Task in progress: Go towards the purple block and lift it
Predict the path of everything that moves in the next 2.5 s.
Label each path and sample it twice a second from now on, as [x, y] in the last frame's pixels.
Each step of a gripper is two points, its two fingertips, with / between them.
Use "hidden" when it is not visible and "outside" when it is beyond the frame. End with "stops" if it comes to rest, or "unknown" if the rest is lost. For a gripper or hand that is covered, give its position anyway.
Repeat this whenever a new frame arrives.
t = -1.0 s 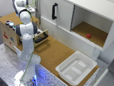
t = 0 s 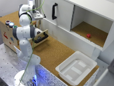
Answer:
gripper: [37, 23]/[31, 25] [40, 25]/[34, 27] [40, 27]/[35, 30] [41, 29]/[37, 31] [42, 30]/[38, 32] [42, 31]/[39, 32]

